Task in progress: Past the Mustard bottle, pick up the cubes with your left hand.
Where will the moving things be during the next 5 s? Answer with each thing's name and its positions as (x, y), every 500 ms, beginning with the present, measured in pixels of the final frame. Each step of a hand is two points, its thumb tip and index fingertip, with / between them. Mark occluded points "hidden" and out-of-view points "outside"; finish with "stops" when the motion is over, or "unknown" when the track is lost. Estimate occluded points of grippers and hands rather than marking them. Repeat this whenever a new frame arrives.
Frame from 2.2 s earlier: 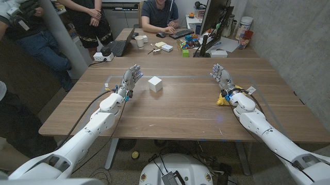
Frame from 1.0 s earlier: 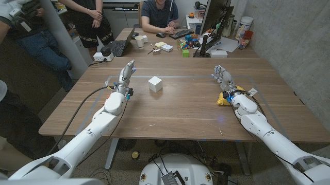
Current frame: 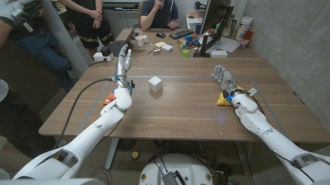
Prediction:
left robot hand: (130, 50)/(127, 45) (136, 45)/(133, 38) (141, 40)/(139, 32) (148, 37)/(146, 27) (156, 37)/(154, 24) (162, 40)/(159, 25) (164, 45)/(161, 31) (166, 50)/(163, 37) (168, 57)/(167, 44) (169, 66)/(168, 52) (167, 74)/(167, 61)

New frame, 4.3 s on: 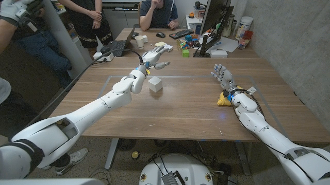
white cube: (155, 84) (155, 84) (155, 84) (155, 84) (156, 84) (155, 84) (155, 83) (154, 83) (154, 80) (153, 76) (153, 70)
left robot hand: (170, 63)/(169, 49) (168, 71)/(168, 57) (166, 79)/(166, 66) (163, 85)/(164, 72) (160, 86)/(164, 76) (158, 87)/(163, 79) (157, 86)/(162, 80) (157, 86)/(161, 79) (156, 84)/(160, 77) (155, 80)/(160, 73) (155, 74)/(159, 67)

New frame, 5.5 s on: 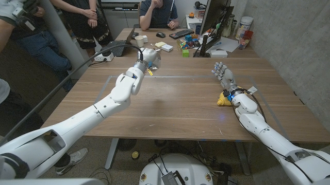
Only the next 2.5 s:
white cube: (153, 64) (153, 61) (152, 58) (151, 55) (150, 53) (149, 51)
left robot hand: (155, 68)/(160, 62) (155, 65)/(160, 58) (154, 62)/(159, 55) (153, 60)/(158, 53) (152, 58)/(157, 50) (151, 57)/(157, 49)

